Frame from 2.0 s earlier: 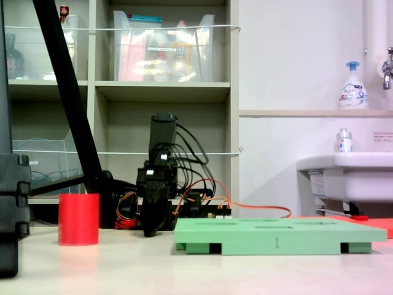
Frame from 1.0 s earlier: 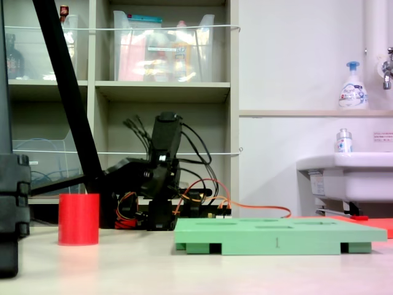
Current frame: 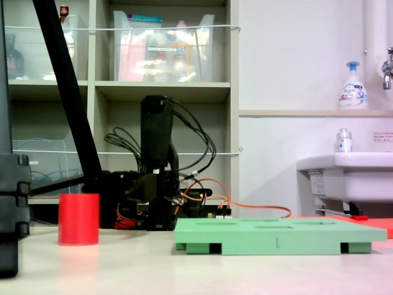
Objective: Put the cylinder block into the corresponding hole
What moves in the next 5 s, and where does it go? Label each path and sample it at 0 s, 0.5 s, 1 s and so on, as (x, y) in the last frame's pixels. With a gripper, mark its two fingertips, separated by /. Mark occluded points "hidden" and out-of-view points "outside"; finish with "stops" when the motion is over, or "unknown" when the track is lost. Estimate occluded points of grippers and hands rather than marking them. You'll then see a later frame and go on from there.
red cylinder block: (79, 219) (79, 219) (74, 221) (72, 222) (72, 222) (71, 222) (71, 225) (71, 226) (72, 226) (86, 218) (120, 199)
gripper: (104, 251)/(136, 199) (88, 267)/(121, 212) (95, 262)/(111, 236) (92, 275)/(123, 227) (77, 276)/(118, 217) (64, 281)/(110, 217) (75, 264)/(100, 229) (64, 277)/(104, 223) (62, 283)/(104, 227) (68, 277)/(101, 232) (72, 274)/(104, 231)

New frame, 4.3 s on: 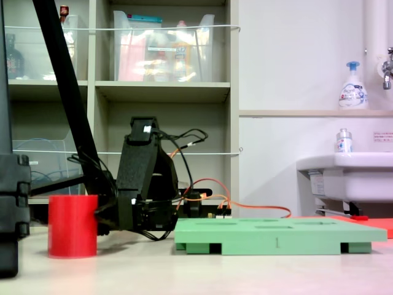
red cylinder block: (72, 226) (106, 207) (140, 187) (175, 174) (209, 185) (225, 194) (215, 199) (219, 204) stops
gripper: (63, 282)/(103, 230) (70, 279)/(103, 236) (88, 259)/(118, 220) (172, 206)/(203, 169) (205, 214)/(235, 180) (210, 231)/(241, 198) (197, 241)/(229, 208) (204, 249)/(235, 216) (205, 245)/(234, 215) (199, 246)/(233, 210) (191, 244)/(235, 216)

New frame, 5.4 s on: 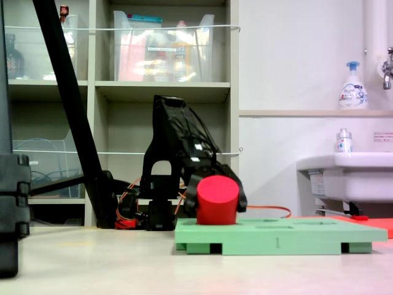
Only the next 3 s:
red cylinder block: (217, 204) (219, 213) (217, 217) (215, 220) stops
gripper: (195, 249)/(234, 221) (199, 249)/(234, 220) (176, 253)/(227, 211) (193, 207)/(207, 175) (164, 247)/(164, 226) (163, 262)/(161, 246) (163, 262)/(161, 245)

